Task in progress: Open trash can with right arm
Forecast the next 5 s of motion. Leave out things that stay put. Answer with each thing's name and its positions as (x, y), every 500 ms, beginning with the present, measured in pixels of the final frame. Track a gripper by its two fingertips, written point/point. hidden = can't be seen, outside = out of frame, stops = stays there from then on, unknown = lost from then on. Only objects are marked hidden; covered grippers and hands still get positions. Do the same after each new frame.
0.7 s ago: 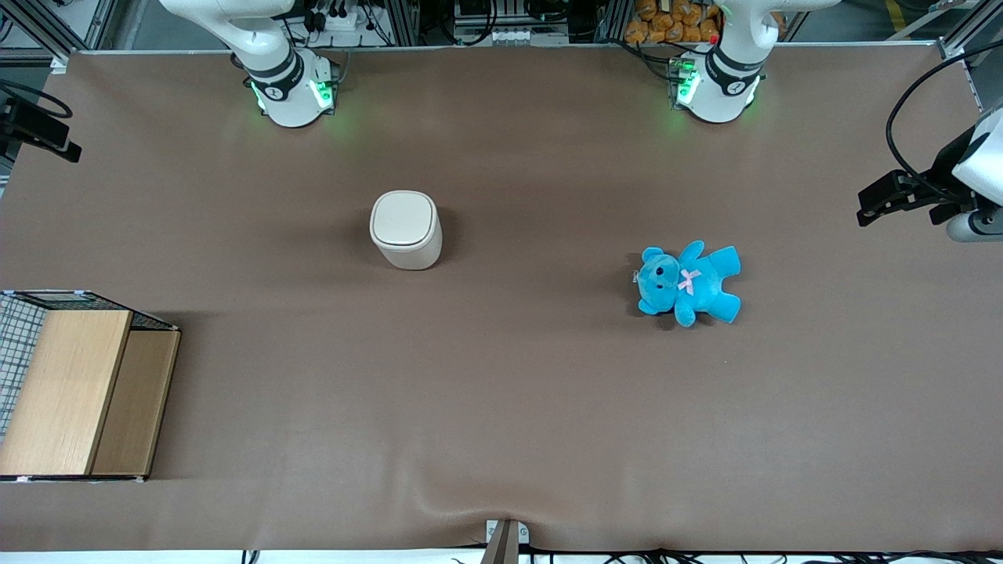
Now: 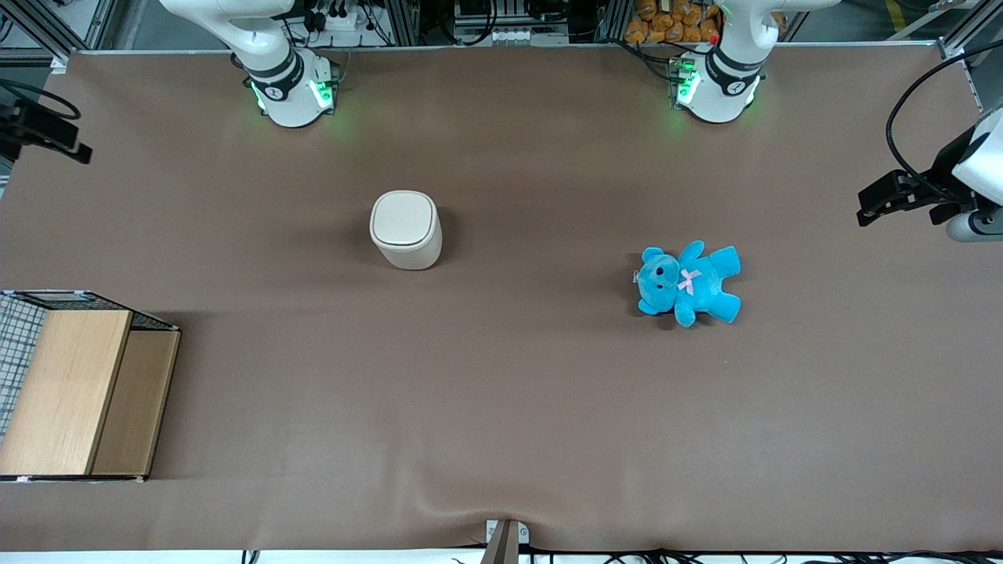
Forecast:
gripper: (21, 153)/(88, 157) (153, 182)/(213, 175) (274, 192)/(326, 181) (317, 187)/(366, 180) (355, 189)/(367, 188) (380, 200)/(380, 200) (388, 210)/(388, 210) (389, 210)/(389, 210) (375, 196)/(376, 196) (285, 222)/(316, 223) (146, 230)/(198, 228)

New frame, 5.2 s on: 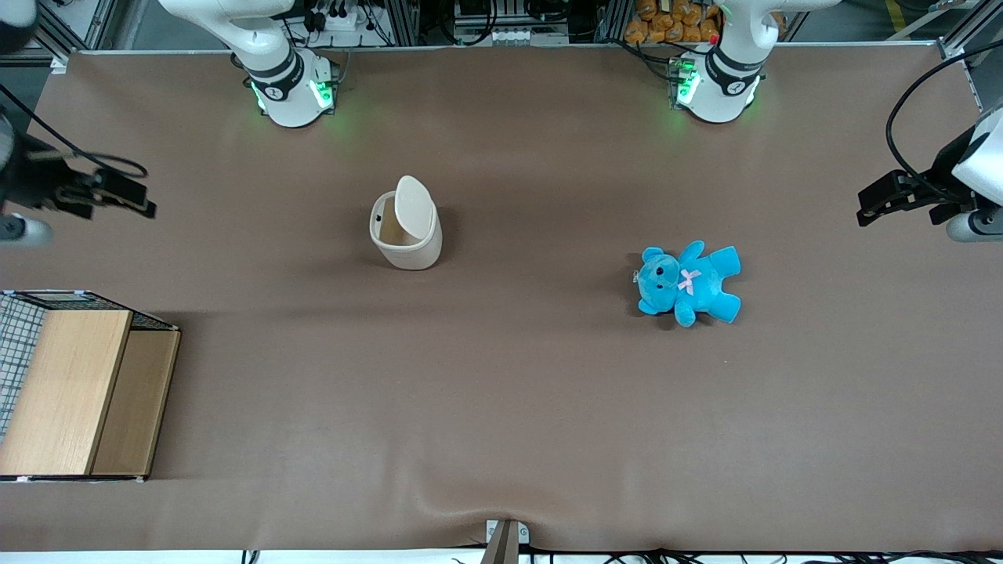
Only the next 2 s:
gripper: (94, 213)/(153, 212) (31, 171)/(100, 173) (9, 145)/(78, 152) stops

